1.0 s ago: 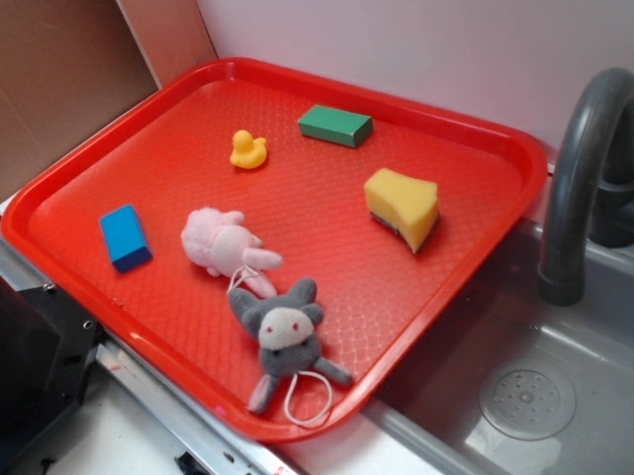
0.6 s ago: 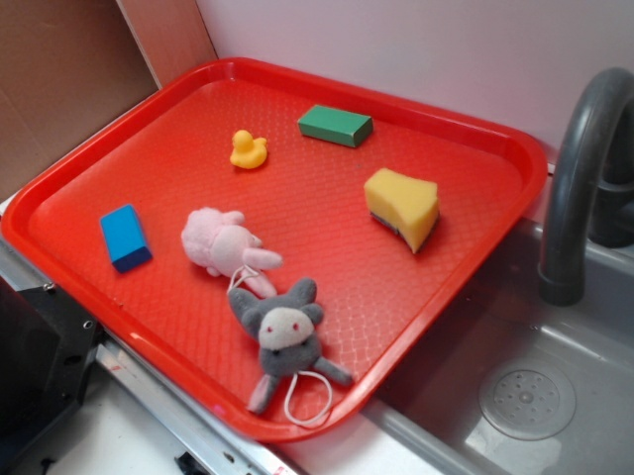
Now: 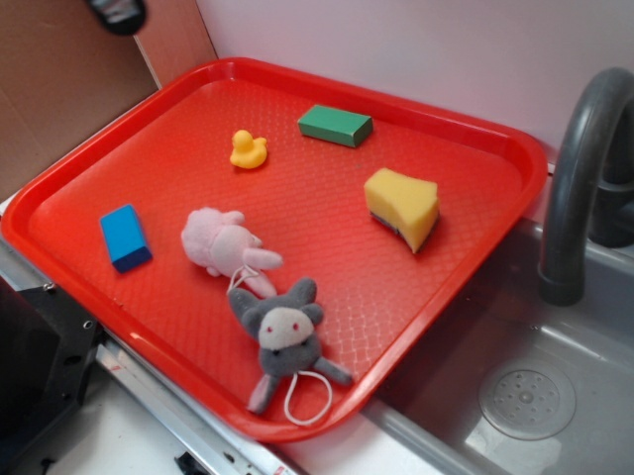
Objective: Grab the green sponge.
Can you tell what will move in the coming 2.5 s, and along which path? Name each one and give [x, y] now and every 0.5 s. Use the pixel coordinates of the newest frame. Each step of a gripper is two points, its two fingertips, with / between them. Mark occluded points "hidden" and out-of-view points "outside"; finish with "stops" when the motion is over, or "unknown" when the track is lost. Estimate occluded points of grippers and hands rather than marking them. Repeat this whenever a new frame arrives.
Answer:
yellow sponge with green scouring pad: [402, 209] [402, 209] [402, 209] [382, 181] [349, 136] [323, 99]
robot's right gripper: outside/[141, 12] outside/[272, 55] [398, 119]/[349, 180] [428, 181]/[384, 236] [412, 189]/[387, 228] [297, 85]/[297, 113]

